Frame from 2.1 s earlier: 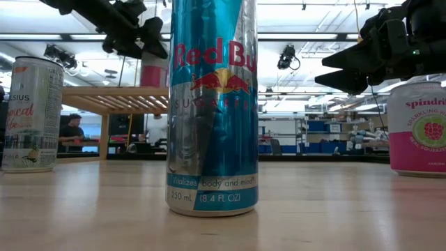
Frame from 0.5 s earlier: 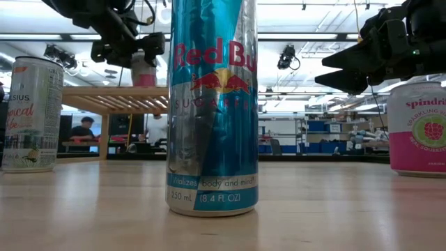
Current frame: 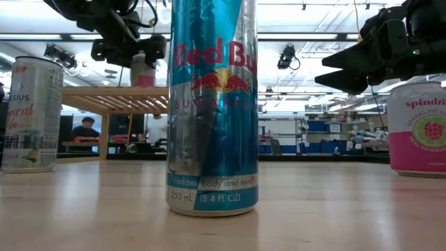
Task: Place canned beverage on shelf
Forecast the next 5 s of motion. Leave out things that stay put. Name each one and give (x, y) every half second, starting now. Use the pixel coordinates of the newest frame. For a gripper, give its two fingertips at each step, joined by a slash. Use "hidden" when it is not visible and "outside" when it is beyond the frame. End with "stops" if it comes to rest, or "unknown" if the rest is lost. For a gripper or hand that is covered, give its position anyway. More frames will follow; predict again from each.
robot's left gripper: (136, 66)/(155, 65) (137, 69)/(158, 68) (140, 69)/(161, 68) (140, 69)/(161, 68) (141, 68)/(161, 68) (142, 68)/(162, 68) (138, 69)/(163, 69) (141, 64)/(165, 65) (133, 57)/(158, 59) (127, 39)/(150, 38) (129, 42)/(147, 39)

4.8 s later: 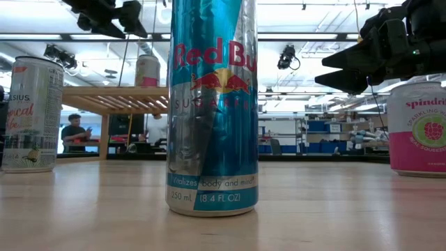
robot's left gripper: (126, 37)/(147, 36) (134, 49)/(149, 44) (136, 61)/(151, 54) (140, 70)/(155, 63) (142, 73)/(155, 66) (142, 72)/(155, 66) (139, 69)/(155, 65) (136, 68)/(154, 66) stops

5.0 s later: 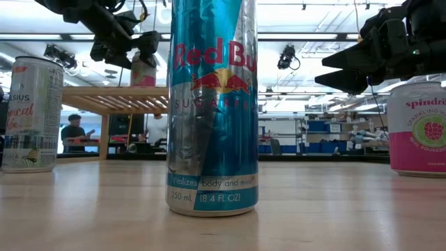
robot's left gripper: (136, 67)/(156, 64) (132, 67)/(155, 64) (134, 62)/(157, 58) (131, 48)/(154, 43) (130, 24)/(149, 17) (143, 4)/outside outside outside outside outside outside
robot's right gripper: (321, 63)/(314, 80) (321, 63)/(315, 80) (321, 63)/(314, 80) (321, 63)/(315, 80) (321, 63)/(314, 80) (321, 63)/(314, 80) (319, 46)/(313, 67) (324, 8)/(318, 39) (322, 13)/(320, 44) outside/(307, 13) outside/(297, 8)

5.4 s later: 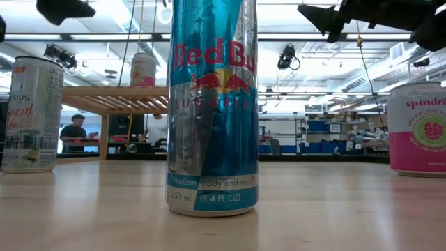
tall white Celsius can: (33, 115) (33, 115) (33, 115) (33, 115) (33, 115) (33, 115) (33, 115) (33, 115) (33, 115) (34, 115) (41, 107)
robot's left gripper: (91, 13)/outside (66, 34)/outside (61, 54)/(36, 25) (59, 61)/(33, 39) (60, 68)/(44, 48) (62, 68)/(47, 48) (59, 72)/(41, 52) (56, 81)/(38, 69) (55, 83)/(38, 73) (53, 82)/(39, 76) (56, 82)/(41, 76)
robot's right gripper: outside/(297, 8) outside/(295, 12) outside/(291, 20) outside/(290, 21) outside/(290, 21) outside/(289, 22) outside/(289, 25) stops

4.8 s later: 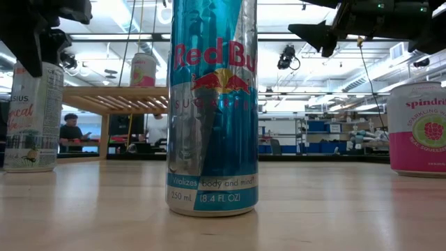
tall white Celsius can: (34, 115) (55, 93) (76, 69) (98, 45) (110, 49) (103, 59) (106, 61) (109, 63) stops
robot's left gripper: (53, 82)/(38, 76) (67, 64)/(56, 56) (79, 29)/(76, 16) (101, 26)/(103, 17) (110, 31)/(115, 26) (106, 45)/(112, 42) (111, 51)/(117, 48) (112, 49)/(118, 46) (111, 49)/(118, 46) (112, 45)/(119, 42) (119, 34)/(127, 32)

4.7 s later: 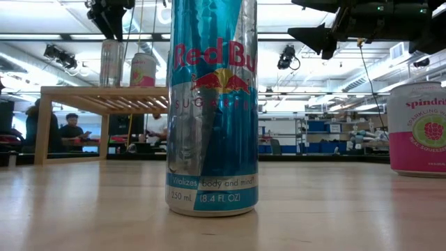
robot's left gripper: (114, 44)/(121, 41) (122, 15)/(132, 11) outside outside stops
robot's right gripper: (292, 1)/(287, 32) (289, 5)/(287, 33) outside/(289, 6) outside (229, 25)/(237, 36) (215, 54)/(222, 62) (208, 59)/(213, 67) (207, 58)/(212, 66) (205, 59)/(212, 67) (205, 64)/(210, 69) (200, 64)/(206, 68)

